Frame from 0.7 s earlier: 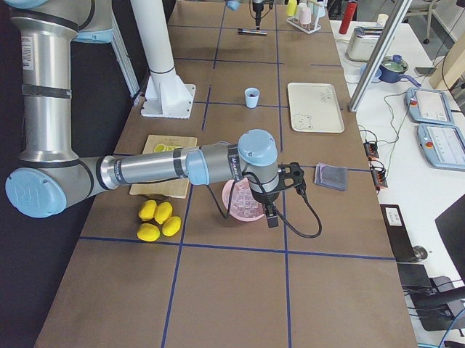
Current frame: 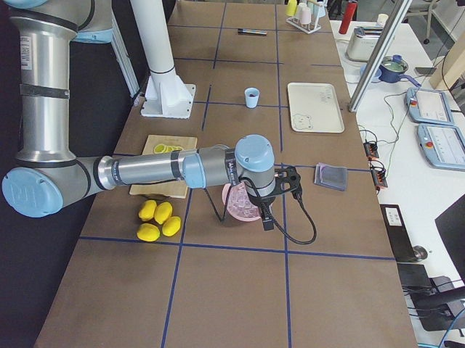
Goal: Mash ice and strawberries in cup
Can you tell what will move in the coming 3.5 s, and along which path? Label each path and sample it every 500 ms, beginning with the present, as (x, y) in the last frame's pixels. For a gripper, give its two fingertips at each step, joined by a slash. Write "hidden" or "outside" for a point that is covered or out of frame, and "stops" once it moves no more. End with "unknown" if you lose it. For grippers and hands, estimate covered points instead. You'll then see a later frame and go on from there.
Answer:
robot's right gripper: (263, 200)/(268, 225) (261, 202)/(264, 228) (258, 210)/(261, 236) (256, 217)/(258, 244) (257, 219)/(259, 246) (262, 222)/(263, 249) stops

